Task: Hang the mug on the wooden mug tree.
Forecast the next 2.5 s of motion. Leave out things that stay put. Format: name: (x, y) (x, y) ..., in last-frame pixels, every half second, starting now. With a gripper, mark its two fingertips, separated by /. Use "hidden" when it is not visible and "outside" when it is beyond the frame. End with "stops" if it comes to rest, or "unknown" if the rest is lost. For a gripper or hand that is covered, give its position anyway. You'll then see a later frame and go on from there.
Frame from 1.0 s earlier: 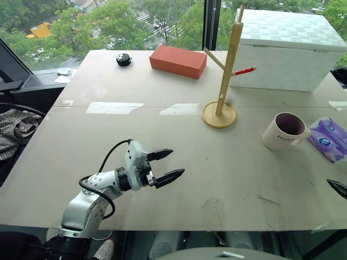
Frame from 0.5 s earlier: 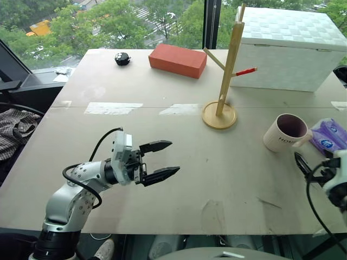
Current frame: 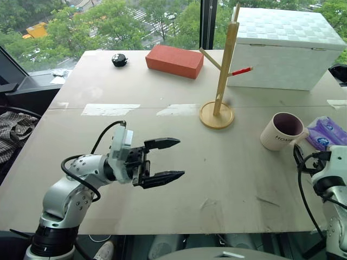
pale pink mug: (284, 132) (279, 128) (276, 123) (261, 103) (245, 82) (227, 93)
left gripper: (181, 141)/(185, 172) (181, 141)/(187, 172) (172, 139)/(180, 168) (150, 133)/(163, 156) (142, 134)/(156, 155) (130, 132)/(146, 152)
right gripper: (295, 144)/(325, 145) (291, 136)/(308, 135) (290, 128)/(297, 125) (275, 105)/(280, 100) (259, 79)/(261, 70) (235, 83)/(236, 71)

